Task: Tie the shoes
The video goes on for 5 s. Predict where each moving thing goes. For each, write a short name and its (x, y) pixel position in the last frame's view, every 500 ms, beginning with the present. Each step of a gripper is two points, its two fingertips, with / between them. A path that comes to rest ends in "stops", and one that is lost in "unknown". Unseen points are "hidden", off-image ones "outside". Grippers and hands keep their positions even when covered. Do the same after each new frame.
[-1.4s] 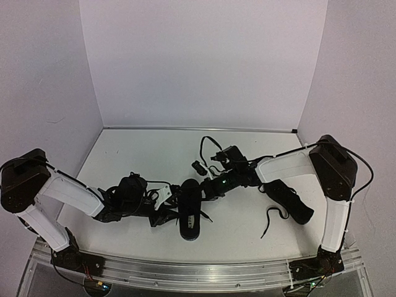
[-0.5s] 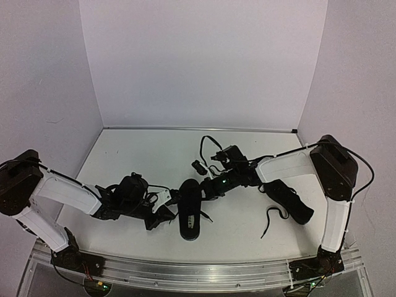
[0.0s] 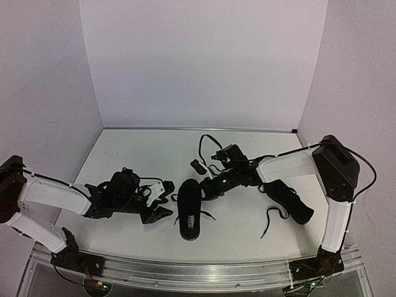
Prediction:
left gripper: (173, 212)/(168, 200) (178, 208)/(174, 199) (183, 203)/(180, 198) (186, 199)/(185, 197) (184, 199)/(184, 197) stops
right gripper: (192, 199)/(192, 197) (192, 201)/(191, 197) (192, 202)/(190, 197) (192, 203)/(190, 198) (196, 204)/(195, 200) (199, 207)/(198, 204) (201, 208)/(201, 206) (206, 210)/(206, 208) (209, 210)/(209, 208) stops

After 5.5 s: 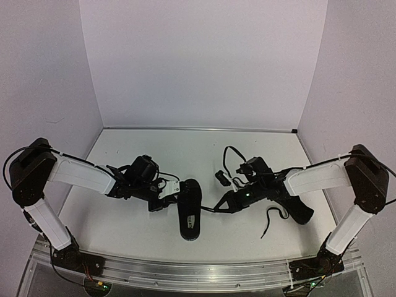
left gripper: (181, 199)/(181, 198) (175, 204)/(174, 203) (172, 204)/(170, 196) (173, 209)/(170, 198) (175, 212)/(172, 202) (177, 215)/(174, 206) (179, 214)/(178, 209) (182, 210)/(181, 209) (184, 207)/(183, 206) (188, 207)/(187, 205) (192, 208)/(192, 206)
right gripper: (213, 211)/(213, 209) (209, 207)/(208, 203) (197, 204)/(195, 199) (189, 204)/(188, 200) (186, 206)/(186, 204) (186, 202)/(185, 200) stops

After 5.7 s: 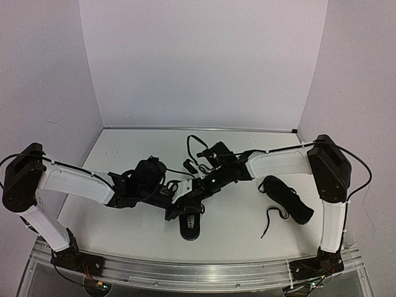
left gripper: (199, 210)/(199, 208) (199, 214)/(197, 207) (192, 206)/(190, 198) (181, 190)/(183, 186) (185, 189)/(187, 182) (191, 194)/(192, 190) (190, 195)/(191, 193) (185, 189)/(186, 186) (185, 185)/(185, 183) (183, 186)/(184, 184) (182, 187)/(182, 185)
right gripper: (188, 200)/(187, 198) (188, 198)/(188, 196) (194, 197)/(193, 195) (202, 199)/(201, 196) (204, 205)/(201, 202) (204, 207)/(200, 204) (203, 207)/(200, 204) (201, 210)/(200, 207) (200, 209)/(199, 207) (199, 210)/(198, 207) (198, 207)/(197, 205)

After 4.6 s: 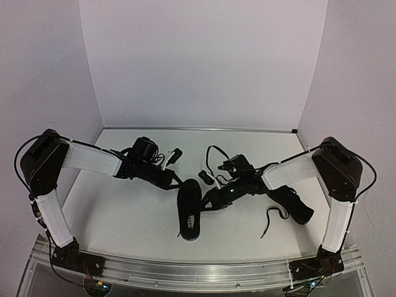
left gripper: (183, 186)/(184, 184) (181, 187)/(182, 186) (178, 201)/(176, 192) (179, 206)/(177, 195) (185, 201)/(183, 196) (184, 196)/(183, 195) (179, 194)/(178, 193) (175, 194)/(174, 193) stops
right gripper: (199, 210)/(198, 207) (198, 206)/(197, 204) (198, 206)/(197, 204) (198, 206)/(197, 204) (198, 206)/(197, 204) (199, 207)/(198, 205) (202, 208)/(201, 206) (205, 208)/(204, 206) stops

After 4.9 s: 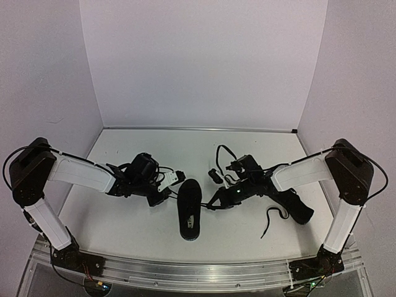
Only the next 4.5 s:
black shoe: (190, 209) (190, 209) (190, 209) (190, 209) (190, 209) (190, 207) (189, 187) (189, 172) (190, 168) (190, 168)
black shoelace: (190, 200) (190, 199) (190, 201) (190, 201) (190, 201) (191, 199) (193, 178) (192, 163) (191, 160) (191, 160)
left gripper: (172, 192)/(171, 191) (178, 192)/(172, 184) (173, 175)/(157, 160) (173, 197)/(165, 189) (176, 217)/(175, 213) (185, 210)/(183, 202) (185, 182)/(184, 175) (182, 165)/(181, 160) (173, 153)/(172, 149) (162, 144)/(161, 141)
right gripper: (207, 207)/(207, 205) (201, 199)/(200, 196) (201, 185)/(200, 181) (200, 209)/(199, 203) (198, 227)/(197, 219) (195, 211)/(195, 204) (196, 189)/(198, 181) (198, 172)/(201, 165) (209, 151)/(211, 147) (221, 134)/(221, 131)

